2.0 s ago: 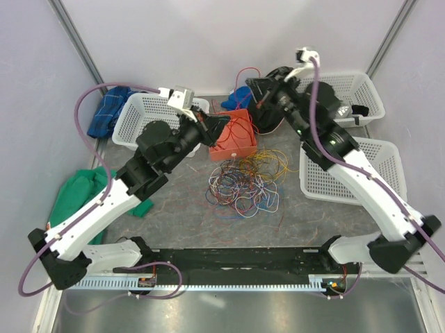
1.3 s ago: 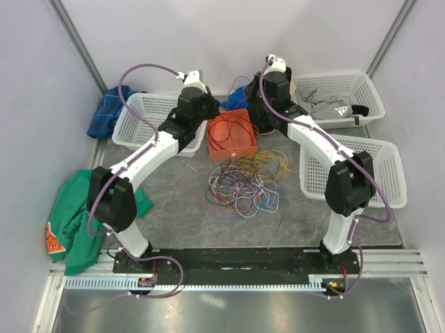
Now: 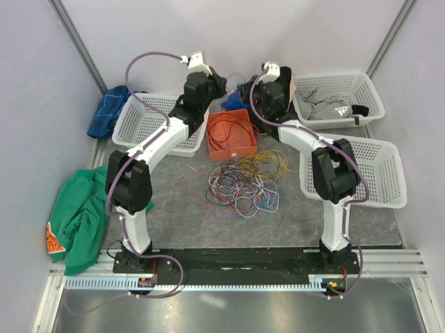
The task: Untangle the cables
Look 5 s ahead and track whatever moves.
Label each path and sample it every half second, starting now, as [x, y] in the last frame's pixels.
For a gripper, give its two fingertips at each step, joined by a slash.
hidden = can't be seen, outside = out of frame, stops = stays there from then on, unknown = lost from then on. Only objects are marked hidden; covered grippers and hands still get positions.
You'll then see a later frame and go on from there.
red cable: [232, 117] [232, 126] [232, 124] [232, 115] [232, 107] [232, 116] [232, 123] [231, 128] [229, 134] stops
robot's left gripper: [225, 79]/[225, 79] [224, 102]/[224, 102] [225, 99]/[225, 99] [225, 59]/[225, 59] [228, 53]/[228, 53] [229, 65]/[229, 65] [224, 96]/[224, 96] [223, 106]/[223, 106] [227, 119]/[227, 119] [223, 114]/[243, 109] [218, 154]/[239, 152]
robot's right gripper: [240, 85]/[240, 85] [245, 113]/[245, 113] [247, 109]/[247, 109] [245, 72]/[245, 72] [245, 63]/[245, 63] [246, 79]/[246, 79] [250, 111]/[250, 111] [245, 114]/[245, 114] [239, 116]/[252, 117] [248, 111]/[266, 113] [267, 140]/[284, 143]

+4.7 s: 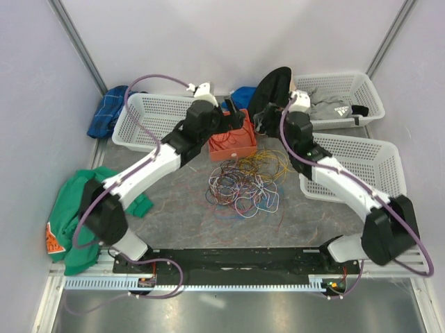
thin pinkish-red cable: [232, 187] [232, 187] [232, 187] [232, 187] [223, 185] [215, 177] [212, 164] [210, 161] [209, 154] [218, 139] [234, 116]
robot's left gripper: [223, 118]/[244, 114] [215, 174]/[236, 173] [220, 166]/[239, 166] [229, 165]/[229, 165] [206, 152]/[206, 152] [208, 145]/[208, 145] [222, 126]/[222, 126] [223, 126]/[223, 126] [213, 126]/[213, 126] [177, 149]/[179, 149] [160, 167]/[182, 164]
robot's right gripper: [257, 116]/[275, 119] [268, 152]/[284, 155] [270, 163]/[286, 165] [271, 165]/[286, 167] [270, 168]/[284, 168] [237, 192]/[250, 184] [205, 199]/[217, 188] [187, 181]/[199, 172] [199, 171]/[199, 171] [236, 108]/[236, 108] [242, 87]/[242, 87]

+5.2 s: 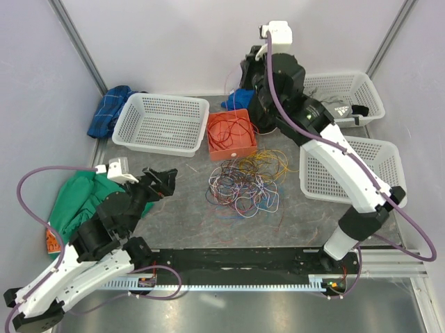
thin pinkish-red cable: [236, 101] [249, 75] [251, 68] [250, 65] [236, 93] [230, 116] [224, 93] [232, 119] [231, 122] stops
robot's left gripper: [155, 173]/[175, 169] [159, 187]/[178, 181] [165, 191]/[183, 185] [171, 196]/[188, 190] [173, 196]/[190, 189] [175, 198]/[192, 191] stops
robot's right gripper: [245, 61]/[245, 61] [249, 23]/[249, 23] outside [254, 6]/[254, 6] [236, 83]/[236, 83] [224, 81]/[224, 81] [219, 43]/[219, 43] [232, 91]/[232, 91] [216, 77]/[216, 77] [207, 51]/[207, 51] [214, 97]/[214, 97]

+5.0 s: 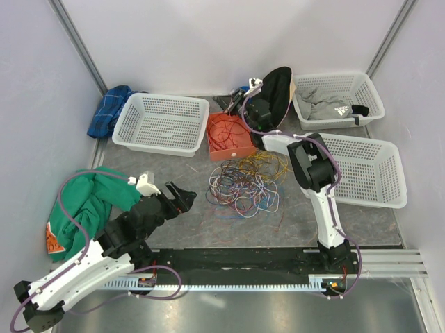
robot's left gripper: [178, 200]/[194, 193] [178, 200]/[195, 193] [179, 200]/[196, 193] [179, 200]/[196, 193] [179, 200]/[196, 193] [179, 200]/[196, 193] [180, 202]/[197, 195] [181, 202]/[198, 195] [189, 194]/[207, 189] [212, 200]/[232, 201] [220, 191]/[241, 193]
robot's right gripper: [215, 98]/[215, 98] [232, 104]/[232, 104] [242, 102]/[242, 102] [236, 70]/[236, 70] [241, 107]/[241, 107] [236, 117]/[244, 115] [242, 116]/[254, 111] [262, 122]/[262, 122] [263, 161]/[268, 160] [269, 179]/[276, 178] [270, 181]/[276, 180]

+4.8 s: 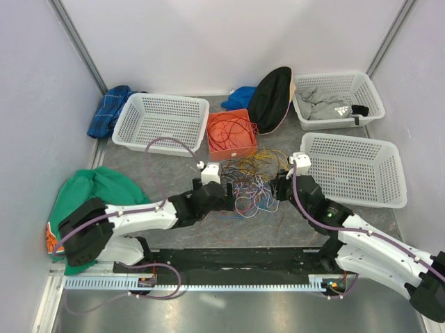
brown cable: [235, 176] [227, 177] [220, 178] [212, 179] [206, 182] [207, 181] [220, 163] [224, 165] [224, 176] [223, 180] [213, 176]
yellow cable: [264, 165] [262, 168] [259, 170] [258, 170] stops
multicoloured cable tangle: [243, 190] [233, 193] [224, 195] [217, 197] stops
robot's left gripper: [213, 194]/[235, 196] [222, 193]/[235, 195] [205, 202]/[205, 202] [189, 201]/[205, 200] [177, 209]/[192, 205] [175, 211]/[190, 206] [175, 202]/[187, 196] [186, 186]/[199, 184] [203, 167]/[219, 171] [218, 161]/[233, 165] [212, 138]/[212, 138]
robot's right gripper: [269, 181]/[276, 180] [272, 182]/[278, 180] [265, 184]/[273, 183] [220, 184]/[229, 179] [207, 187]/[216, 182] [213, 184]/[213, 184] [225, 155]/[225, 155] [235, 170]/[235, 170] [239, 182]/[239, 182] [240, 184]/[240, 184] [245, 188]/[257, 177]

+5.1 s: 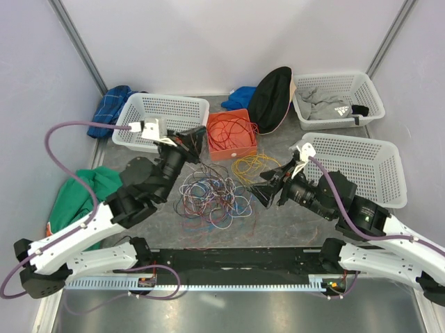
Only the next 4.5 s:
brown cable: [210, 173] [204, 160] [202, 159] [199, 156] [230, 129] [272, 95] [327, 85] [316, 94] [338, 108] [333, 138]
robot's left gripper: [204, 126]/[204, 126] [196, 105]/[196, 105] [200, 106]/[200, 106] [191, 113]/[191, 113] [166, 141]/[189, 146] [174, 163]/[196, 165] [187, 174]/[207, 175] [194, 183]/[213, 184] [194, 189]/[212, 190] [196, 193]/[214, 193]
robot's right gripper: [246, 185]/[260, 174] [229, 183]/[243, 172] [209, 166]/[223, 154] [202, 145]/[202, 145] [237, 97]/[237, 97] [292, 62]/[292, 62] [358, 35]/[358, 35] [346, 52]/[346, 52] [375, 75]/[375, 75] [378, 107]/[378, 107]

